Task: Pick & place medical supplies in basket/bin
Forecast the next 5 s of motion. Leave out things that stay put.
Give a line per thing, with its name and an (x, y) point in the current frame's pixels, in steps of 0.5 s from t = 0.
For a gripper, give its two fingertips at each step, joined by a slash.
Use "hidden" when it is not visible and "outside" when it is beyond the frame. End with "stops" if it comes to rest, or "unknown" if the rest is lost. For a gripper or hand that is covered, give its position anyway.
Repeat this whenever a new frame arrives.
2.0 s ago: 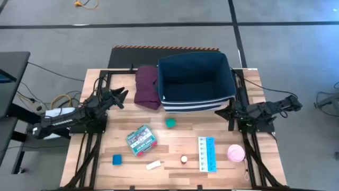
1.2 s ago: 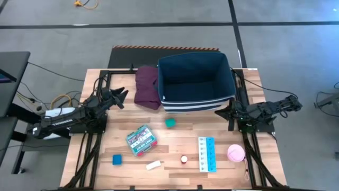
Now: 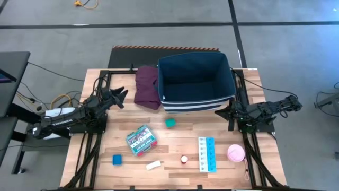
robot's left gripper: (125, 87)/(128, 90) (112, 89)/(111, 98) (115, 73)/(116, 82) (127, 74)/(128, 81) (139, 89)/(140, 94) (127, 76)/(127, 83) (116, 80)/(117, 87) (106, 91)/(106, 98) (102, 91)/(101, 98) stops
robot's right gripper: (214, 112)/(214, 112) (214, 112)/(214, 112) (220, 101)/(220, 101) (253, 83)/(253, 83) (271, 80)/(271, 80) (231, 84)/(230, 82) (186, 98)/(186, 95) (160, 126)/(159, 123) (159, 141)/(159, 132) (171, 130)/(170, 123) (171, 125)/(170, 117)

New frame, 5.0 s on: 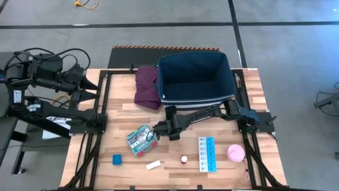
green bandage roll: hidden hidden (156, 115) hidden hidden (171, 89) stops
robot's left gripper: (101, 90)/(101, 97) (101, 89)/(101, 96) (101, 88)/(102, 95) (101, 86)/(102, 92) (101, 83)/(103, 90) (101, 83)/(103, 90) (103, 87)/(104, 94) (108, 117)/(112, 121) (118, 140)/(124, 141) (113, 159)/(120, 162) (112, 158)/(119, 161)
robot's right gripper: (171, 125)/(170, 117) (170, 125)/(170, 123) (159, 111)/(159, 108) (183, 69)/(185, 66) (180, 85)/(181, 82) (180, 93)/(182, 87) (182, 75)/(186, 69) (180, 80)/(182, 72) (179, 88)/(180, 80) stops

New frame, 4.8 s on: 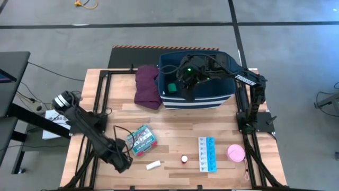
blue bandage roll: hidden hidden hidden hidden hidden (184, 79) (187, 80) (190, 85) (194, 91) (201, 85) (205, 86)
robot's left gripper: (112, 160)/(119, 163) (111, 156)/(118, 159) (113, 159)/(118, 161) (124, 143)/(125, 143) (144, 82)/(145, 83) (182, 81)/(183, 82) (186, 82)/(187, 83) (186, 80)/(189, 83) (192, 74)/(195, 78) (172, 73)/(173, 77) (140, 80)/(141, 83)
robot's right gripper: (180, 87)/(181, 80) (180, 87)/(181, 80) (180, 87)/(182, 81) (180, 87)/(181, 81) (185, 91)/(186, 84) (195, 103)/(195, 98) (199, 122)/(198, 117) (199, 126)/(198, 120) (198, 126)/(197, 120) (200, 130)/(199, 124) (193, 150)/(189, 140)

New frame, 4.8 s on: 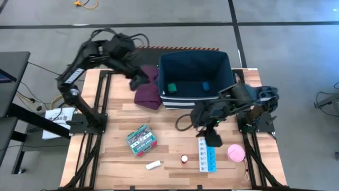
small red bottle with white cap: (184, 160) hidden hidden hidden hidden hidden hidden hidden (165, 116) (187, 76) (190, 81)
robot's left gripper: (148, 79)/(149, 83) (131, 81)/(132, 85) (125, 82)/(125, 86) stops
robot's right gripper: (195, 138)/(193, 129) (185, 146)/(183, 136) (187, 159)/(185, 149) (187, 162)/(185, 152) (184, 164)/(182, 155) (185, 164)/(183, 155) (185, 162)/(183, 156) (186, 162)/(185, 157) (172, 117)/(173, 111) (193, 71)/(196, 66) (189, 76)/(192, 72)

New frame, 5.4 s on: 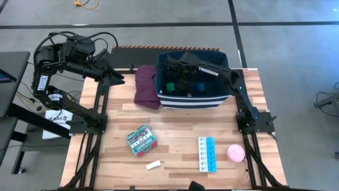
white gauze roll: (154, 165) (154, 165) (154, 165) hidden hidden hidden hidden (153, 163) (160, 138) (168, 107) (176, 75)
robot's right gripper: (187, 81)/(190, 76) (188, 71)/(193, 64) (179, 108)/(178, 98) (162, 143)/(161, 132) (157, 168)/(156, 159) (154, 171)/(153, 162) (156, 168)/(155, 160) (157, 163)/(157, 160) (161, 143)/(161, 141) (181, 76)/(183, 74) (182, 81)/(183, 79)

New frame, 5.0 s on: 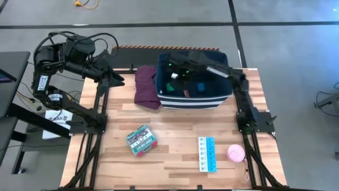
white gauze roll: (176, 75) (174, 83) hidden hidden hidden hidden hidden hidden hidden hidden hidden
robot's left gripper: (124, 81)/(125, 85) (124, 81)/(125, 85) (124, 81)/(125, 85) (129, 84)/(130, 88) (151, 124)/(153, 128) (150, 152)/(152, 156) (144, 153)/(147, 157) (142, 145)/(144, 149) (130, 122)/(132, 126) (154, 147)/(156, 149) (149, 150)/(153, 154)
robot's right gripper: (182, 81)/(183, 79) (181, 89)/(182, 85) (181, 83)/(184, 76) (196, 82)/(199, 75) (207, 90)/(208, 84) (201, 103)/(201, 97) (221, 130)/(217, 124) (235, 128)/(231, 122) stops

